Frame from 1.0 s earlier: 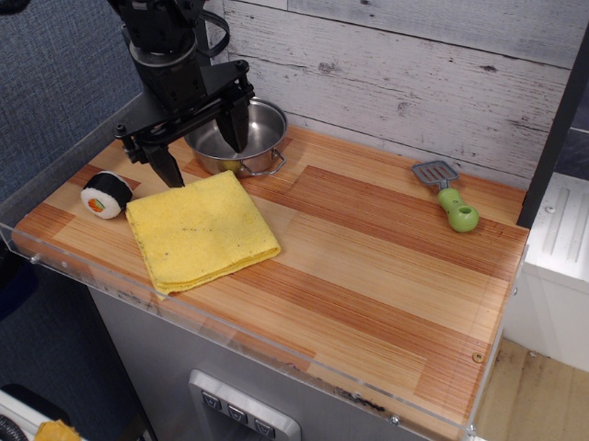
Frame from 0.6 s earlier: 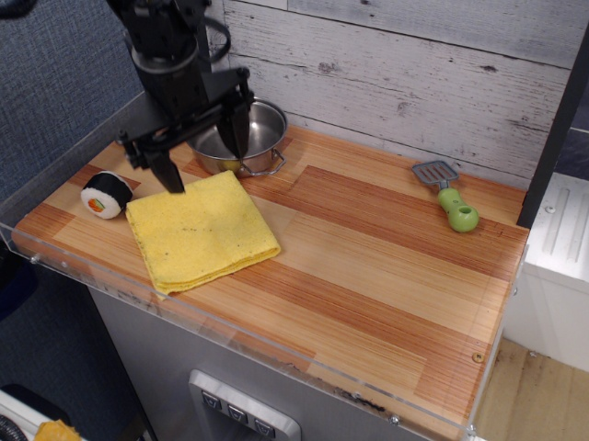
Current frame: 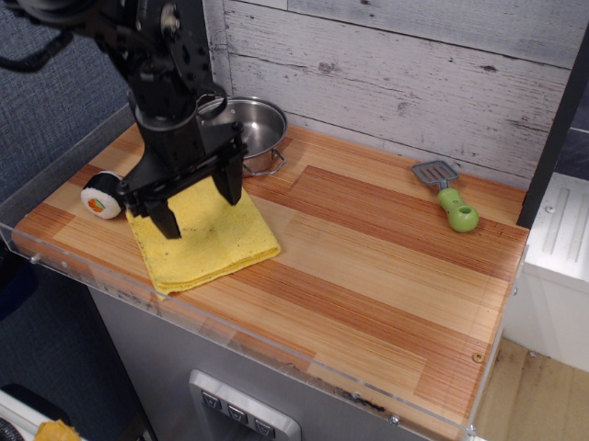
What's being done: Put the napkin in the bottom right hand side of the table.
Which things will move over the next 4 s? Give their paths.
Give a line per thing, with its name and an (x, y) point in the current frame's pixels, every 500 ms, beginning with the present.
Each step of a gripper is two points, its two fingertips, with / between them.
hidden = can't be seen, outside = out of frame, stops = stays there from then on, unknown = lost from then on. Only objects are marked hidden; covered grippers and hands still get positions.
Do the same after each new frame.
yellow folded napkin: (201, 231) (202, 231) (208, 233) (253, 250) (324, 277) (395, 303) (405, 310) stops
black robot gripper: (175, 238)/(234, 204) (177, 258)/(232, 226) (183, 259)/(237, 228) (227, 276)/(284, 246) (297, 304)/(360, 274) (367, 331)/(435, 303) (381, 313)/(449, 281) (384, 286)/(451, 247) (401, 266)/(471, 221)

